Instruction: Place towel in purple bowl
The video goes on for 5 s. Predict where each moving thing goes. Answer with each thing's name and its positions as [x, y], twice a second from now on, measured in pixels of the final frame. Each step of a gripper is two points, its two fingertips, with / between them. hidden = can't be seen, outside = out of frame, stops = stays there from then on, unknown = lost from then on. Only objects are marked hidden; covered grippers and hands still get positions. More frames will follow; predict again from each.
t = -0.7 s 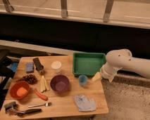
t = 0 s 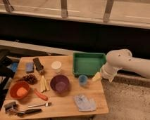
light blue-gray towel: [85, 103] [85, 103] [85, 103] [85, 103] [85, 103] [85, 103] [85, 103] [85, 103] [85, 104] [86, 104] [81, 98]
robot's right gripper: [95, 81]/[110, 80] [95, 81]/[110, 80] [95, 81]/[110, 80] [95, 81]/[110, 80] [90, 83]/[105, 81] [84, 92]/[99, 88] [80, 97]/[95, 93] [77, 98]/[91, 95] [76, 98]/[89, 95] [80, 98]/[86, 96] [83, 90]/[84, 89]

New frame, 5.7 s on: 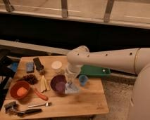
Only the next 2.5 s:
light blue-gray towel: [71, 88] [72, 88] [67, 85] [62, 82] [61, 82] [60, 81]
robot's right gripper: [70, 80]/[71, 79] [71, 80]/[72, 79] [66, 77]/[67, 76] [53, 73]/[55, 72] [49, 76]/[59, 71] [53, 75]/[64, 70]

